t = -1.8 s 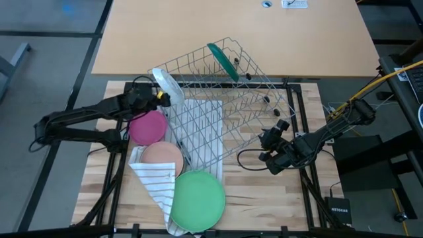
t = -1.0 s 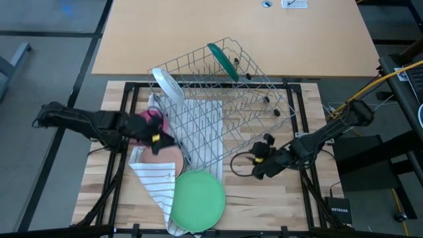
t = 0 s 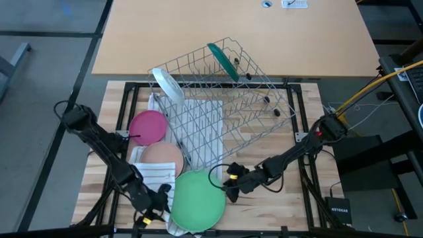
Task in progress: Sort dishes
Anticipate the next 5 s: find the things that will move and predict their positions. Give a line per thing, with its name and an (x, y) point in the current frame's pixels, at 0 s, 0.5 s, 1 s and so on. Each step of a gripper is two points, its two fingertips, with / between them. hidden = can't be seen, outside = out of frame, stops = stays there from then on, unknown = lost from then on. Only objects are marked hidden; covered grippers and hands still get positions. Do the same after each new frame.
light green plate: (198, 201) (198, 201) (198, 201) (198, 201) (199, 200) (200, 201) (201, 201) (202, 198) (202, 195) (207, 205) (212, 208)
robot's left gripper: (170, 215)/(166, 222) (178, 224)/(172, 230) (179, 220)/(173, 225) (179, 218)/(177, 221) (179, 221)/(179, 221) (180, 224)/(180, 224) (181, 227)/(181, 227) (185, 217)/(185, 217) (187, 222)/(187, 222) (192, 229)/(192, 229) (195, 234)/(195, 234)
robot's right gripper: (221, 189)/(224, 184) (220, 186)/(223, 182) (220, 186)/(223, 182) (220, 186)/(223, 182) (220, 186)/(223, 182) (220, 186)/(223, 182) (220, 186)/(223, 182) (222, 191)/(224, 186) (227, 202)/(228, 196) (229, 217)/(229, 210) (236, 233)/(235, 224)

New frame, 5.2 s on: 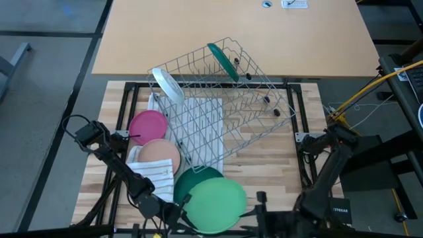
light green plate: (214, 206) (218, 164) (223, 123) (219, 94) (203, 81) (189, 72) (180, 73) (183, 71) (188, 69) (189, 71) (186, 74)
robot's left gripper: (197, 232)/(197, 232) (208, 226)/(208, 226) (233, 165)/(233, 165) (220, 88)/(220, 88) (208, 59)/(208, 59) (189, 65)/(189, 65) (180, 66)/(180, 66) (182, 66)/(182, 66) (184, 61)/(184, 61) (184, 64)/(184, 64) (180, 66)/(180, 66)
robot's right gripper: (240, 226)/(240, 216) (254, 193)/(255, 183) (276, 150)/(278, 141) (287, 116)/(290, 108) (279, 125)/(281, 119) (274, 135)/(276, 129) stops

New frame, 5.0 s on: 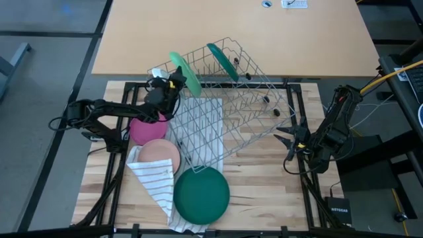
robot's left gripper: (180, 66)/(180, 66) (178, 67)/(179, 66) (177, 66)/(178, 64) (173, 62)/(174, 60) (169, 58)/(169, 55) (173, 57)/(174, 55) (176, 57)/(179, 55) (177, 58)/(181, 58) (181, 63)/(185, 64) (182, 65)/(187, 67) (181, 67)/(190, 70)

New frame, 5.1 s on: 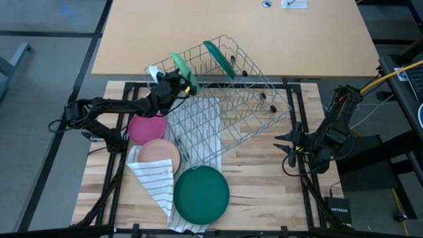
robot's left gripper: (181, 67)/(191, 71) (177, 71)/(187, 75) (169, 66)/(179, 69) (188, 84)/(195, 92) (200, 152)/(198, 165) (196, 194)/(192, 207) (191, 215)/(185, 227) (184, 208)/(179, 219) (183, 206)/(177, 215) (185, 203)/(181, 210) (186, 215)/(185, 216)
robot's right gripper: (273, 144)/(275, 138) (273, 145)/(275, 139) (273, 145)/(275, 139) (273, 146)/(275, 139) (271, 152)/(272, 146) (266, 162)/(267, 157) (257, 179)/(257, 174) (251, 189)/(251, 183) stops

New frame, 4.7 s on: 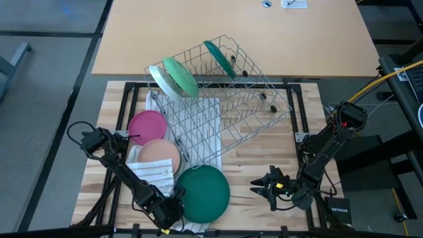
dark green plate: (202, 194) (205, 197) (211, 197) (220, 194) (235, 186) (241, 136) (230, 92) (210, 72) (204, 66) stops
robot's left gripper: (182, 208)/(181, 211) (190, 220)/(190, 220) (205, 221)/(205, 221) (218, 218)/(218, 218) (232, 203)/(232, 203) (240, 155)/(240, 155) (234, 97)/(234, 97) (212, 74)/(212, 74) (205, 60)/(205, 60) (205, 58)/(205, 58) (206, 61)/(207, 61)
robot's right gripper: (251, 189)/(251, 183) (251, 189)/(251, 183) (251, 188)/(252, 181) (253, 185)/(253, 178) (262, 171)/(262, 164) (272, 150)/(272, 143) (276, 137)/(277, 130) (277, 130)/(280, 123) stops

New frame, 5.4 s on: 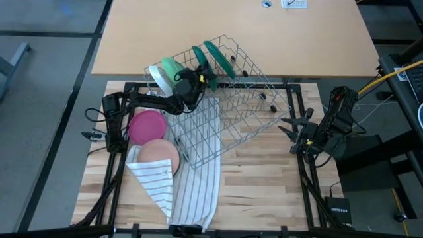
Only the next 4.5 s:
robot's left gripper: (204, 61)/(207, 60) (199, 58)/(204, 57) (198, 56)/(201, 53) (195, 52)/(198, 50) (196, 52)/(201, 51) (202, 57)/(208, 58) (204, 62)/(211, 63) (206, 66)/(215, 69) (201, 69)/(210, 70) (196, 70)/(205, 69)

